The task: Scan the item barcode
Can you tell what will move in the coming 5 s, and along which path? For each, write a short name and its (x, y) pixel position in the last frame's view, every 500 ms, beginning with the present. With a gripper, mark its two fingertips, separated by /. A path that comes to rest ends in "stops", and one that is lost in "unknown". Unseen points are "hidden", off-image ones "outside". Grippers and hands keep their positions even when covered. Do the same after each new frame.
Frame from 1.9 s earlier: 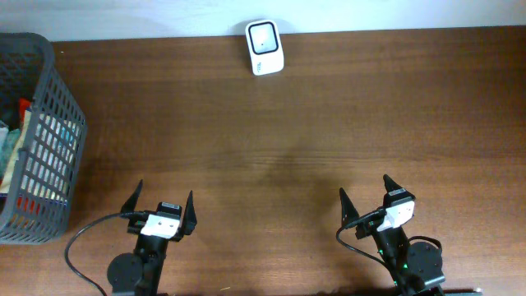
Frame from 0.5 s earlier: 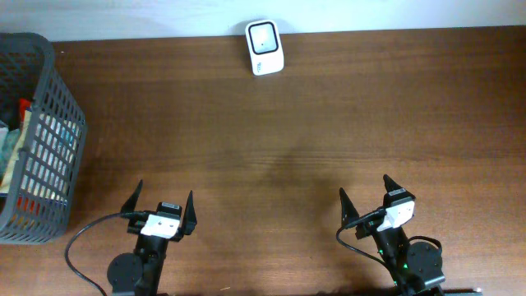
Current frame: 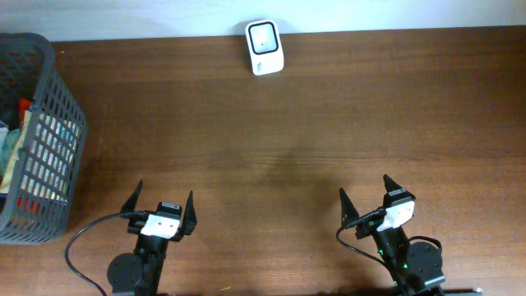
robot's left gripper: (144, 182)/(189, 193) (144, 182)/(189, 193) (144, 182)/(189, 193) (144, 182)/(189, 193) (144, 182)/(189, 193) (142, 182)/(187, 192) (137, 169)/(185, 183) (144, 107)/(187, 124) (64, 46)/(119, 50) outside (9, 163)/(39, 148)

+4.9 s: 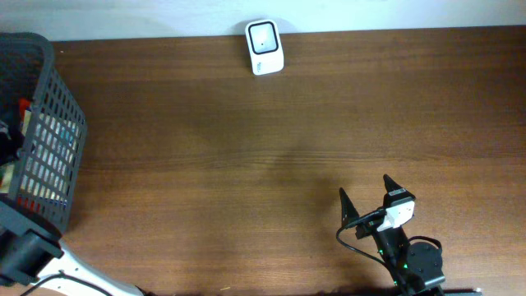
white and blue pouch: (33, 156) (33, 153) (33, 149) (27, 140) (17, 125) (7, 111) (85, 91) (199, 127) (223, 143) stops
robot's left gripper: outside/(34, 146) (30, 154)/(34, 152) outside/(13, 131) (23, 148)/(31, 144) (45, 144)/(55, 139) (19, 123)/(19, 123) outside (204, 125)/(204, 125) (217, 133)/(232, 145) (24, 53)/(83, 47) outside/(15, 130)

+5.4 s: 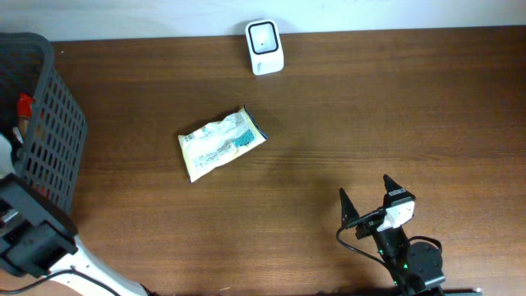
spaghetti pack with orange ends: (27, 153) (23, 150) (120, 85) (189, 78) (241, 111) (292, 143) (312, 155) stops
robot's left gripper: (19, 190)/(55, 172) (44, 174)/(49, 171) (36, 67)/(44, 65) (249, 134)/(255, 136) (287, 166)/(314, 181) (9, 37)/(76, 28) outside/(16, 127) (4, 163)/(40, 155) (25, 159)/(25, 159) (12, 168)/(28, 165) outside

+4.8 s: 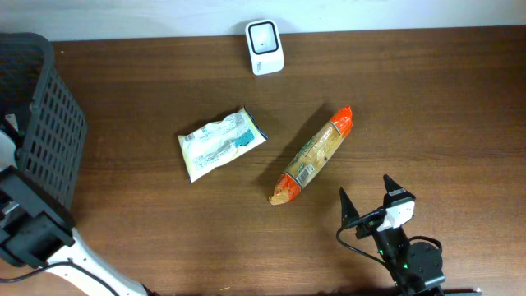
white and blue pouch: (223, 145) (223, 145) (223, 145) (223, 145) (223, 145) (223, 145) (223, 145) (223, 145) (223, 145) (225, 143) (244, 135)
white tube with gold cap: hidden hidden (30, 183) hidden (30, 183) (27, 171) (26, 169) (13, 94) (131, 147) (178, 170) (217, 179)
robot's left gripper: (18, 164)/(19, 164) (42, 80)/(43, 79) (166, 171)/(167, 171) (46, 67)/(105, 56) outside (17, 181)/(48, 176) (36, 178)/(37, 178) outside (154, 141)/(154, 141) (173, 170)/(173, 170) (221, 176)/(221, 176)

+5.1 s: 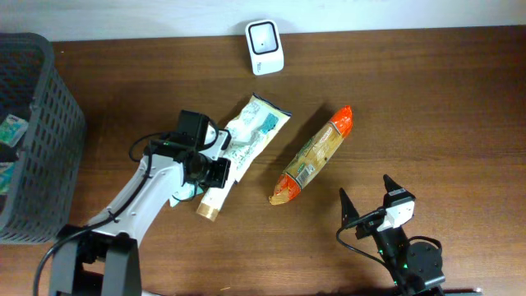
small teal tissue pack: (4, 178) (4, 178) (4, 178) (4, 178) hidden hidden hidden (198, 158) stops
small teal tissue pack: (12, 130) (12, 130) (12, 130) (12, 130) (12, 130) (12, 130) (12, 130) (12, 130) hidden (12, 130) (73, 124)
robot's left gripper: (224, 177)/(224, 177) (203, 112)/(242, 126) outside outside/(16, 169) (5, 180)/(29, 176) outside (154, 117)/(155, 117) (180, 133)/(211, 138) outside outside/(30, 113) (15, 123)/(27, 124)

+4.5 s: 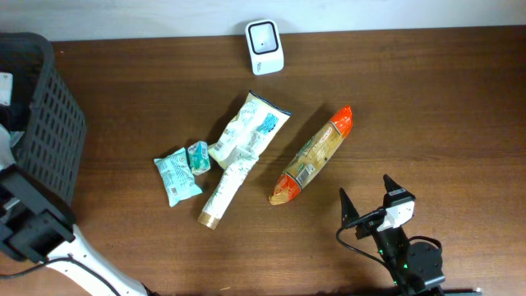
spaghetti pack with orange ends: (312, 155) (312, 155) (312, 155) (312, 155) (312, 155) (312, 155) (312, 155) (312, 155) (312, 155) (309, 153) (293, 146)
small teal tissue pack: (12, 130) (73, 124) (133, 117) (193, 111) (197, 133) (201, 156) (204, 173) stops
robot's left gripper: outside/(30, 113) (15, 123)/(27, 124) outside (204, 95)/(205, 95) (221, 151)/(250, 163) (198, 121)/(235, 133) (139, 101)/(180, 108) stops
robot's right gripper: (342, 189)/(382, 176) (342, 189)/(382, 176) (342, 189)/(382, 176) (342, 189)/(382, 176) (342, 189)/(382, 176) (342, 189)/(382, 176) (343, 189)/(382, 177) (341, 213)/(378, 201) (319, 162)/(356, 152) (322, 160)/(333, 166) (293, 143)/(302, 147)

